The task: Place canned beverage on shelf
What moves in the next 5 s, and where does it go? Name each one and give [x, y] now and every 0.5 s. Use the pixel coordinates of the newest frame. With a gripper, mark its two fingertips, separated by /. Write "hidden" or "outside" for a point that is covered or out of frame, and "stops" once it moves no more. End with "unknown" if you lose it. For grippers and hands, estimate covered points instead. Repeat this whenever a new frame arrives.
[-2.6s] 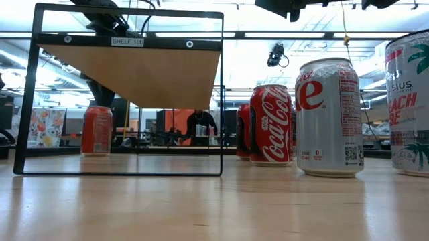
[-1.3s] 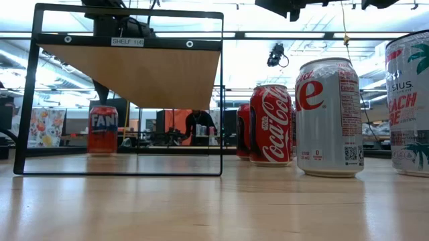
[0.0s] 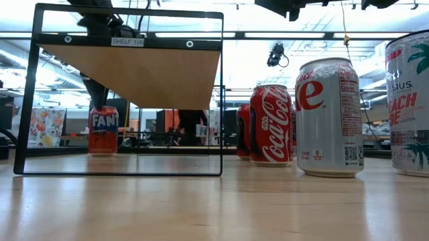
orange Fanta can: [103, 131] [105, 131] [106, 131] [107, 131] [107, 131] [107, 131] [107, 131] [104, 131] [97, 124] [109, 95] hidden
robot's left gripper: [104, 108]/[100, 110] [101, 116]/[103, 116] [95, 116]/[107, 115] [99, 112]/[112, 111] [107, 106]/[100, 105] [116, 105]/[103, 106] [115, 117]/[101, 116] [110, 119]/[103, 117] [99, 113]/[93, 111] [112, 81]/[109, 77] [130, 56]/[129, 51]

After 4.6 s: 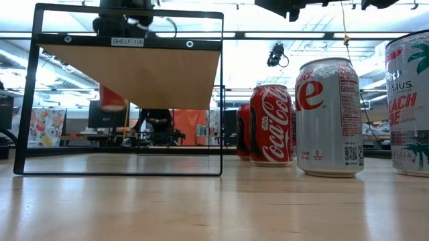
robot's left gripper: [115, 74]/[112, 69] [135, 56]/[135, 50] [153, 64]/[153, 60] [155, 64]/[155, 58] [151, 68]/[152, 62] [150, 69]/[150, 63] [153, 63]/[153, 58] [159, 31]/[157, 22] [121, 53]/[116, 57] [127, 70]/[126, 76] [133, 72]/[135, 76]

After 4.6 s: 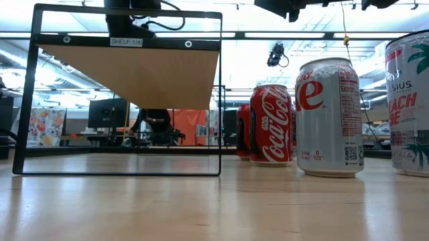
robot's left gripper: [128, 71]/[128, 77] [134, 72]/[136, 75] [137, 72]/[140, 74] [133, 72]/[135, 75] [82, 49]/[81, 32] [18, 15]/outside outside outside outside outside outside
robot's right gripper: outside/[254, 2] outside/[254, 2] outside/[254, 2] outside/[254, 2] outside/[254, 2] outside/[254, 5] outside outside stops

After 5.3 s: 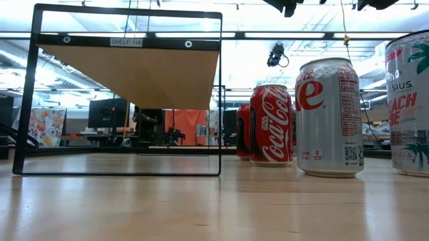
silver Diet Coke can: hidden hidden hidden hidden hidden hidden hidden hidden [16, 35] [55, 25] [106, 18]
robot's left gripper: outside outside outside outside outside outside outside outside outside [21, 8]/outside [79, 7]/outside
robot's right gripper: outside outside outside outside outside outside outside outside outside outside outside/[237, 2]

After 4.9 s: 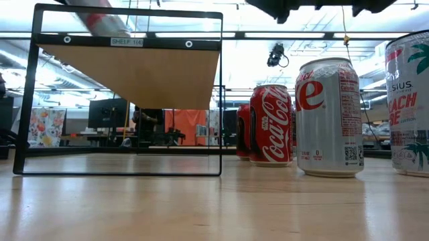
silver Diet Coke can: [100, 17] [132, 21] [156, 24] [166, 26] [175, 29] [184, 43] [185, 33] [184, 20] [186, 19] [189, 10] [190, 4]
robot's left gripper: [68, 1]/outside [121, 19]/outside [136, 30]/[148, 9] [151, 28]/[162, 5] [156, 30]/[165, 5] [164, 26]/[168, 8] [155, 6]/outside [150, 9]/outside [155, 19]/[154, 9] [170, 28]/[166, 13] [186, 22]/[185, 6]
robot's right gripper: outside/[243, 0] [196, 0]/[202, 11] [160, 8]/[173, 18] [161, 27]/[174, 36] [164, 32]/[173, 37] [174, 48]/[182, 51] [169, 32]/[177, 39] [175, 21]/[183, 32] [174, 21]/[182, 32] outside outside

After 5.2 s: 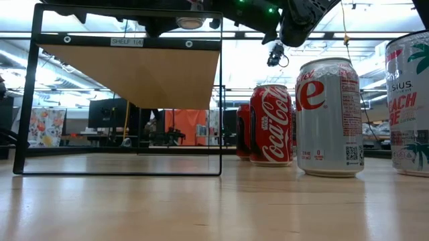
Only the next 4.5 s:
silver Diet Coke can: [190, 4] [185, 11] [180, 18] [178, 21] [177, 20] [176, 20] [184, 22] [190, 23] stops
robot's left gripper: [191, 20]/[190, 4] [190, 20]/[191, 9] [185, 30]/[185, 21] [166, 51]/[164, 43] [163, 57]/[159, 48] [173, 47]/[170, 37] [189, 53]/[189, 43] [190, 54]/[190, 45] [189, 57]/[189, 48] [180, 48]/[180, 35]
robot's right gripper: outside outside outside/[182, 6] outside/[191, 15] [179, 8]/[187, 23] [181, 0]/[187, 17] [181, 4]/[188, 22] [179, 1]/[186, 19] [177, 8]/[182, 21] [177, 11]/[182, 24]

